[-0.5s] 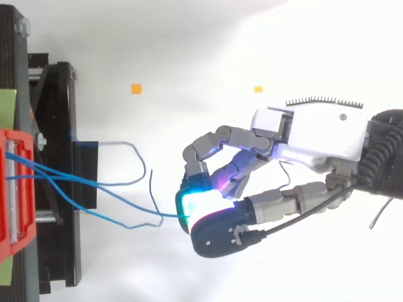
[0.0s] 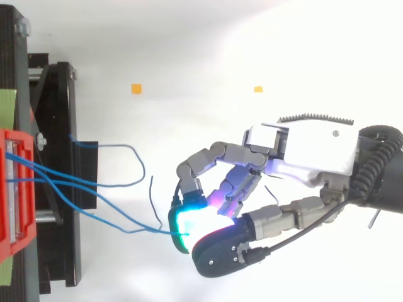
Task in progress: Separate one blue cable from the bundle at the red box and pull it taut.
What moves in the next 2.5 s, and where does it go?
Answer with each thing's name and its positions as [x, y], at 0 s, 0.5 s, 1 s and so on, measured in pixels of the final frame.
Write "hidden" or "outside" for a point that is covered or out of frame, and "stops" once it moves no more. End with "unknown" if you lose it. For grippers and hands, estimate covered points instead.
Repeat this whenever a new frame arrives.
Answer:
robot's hand: [218, 245] [251, 241] [255, 217] stops

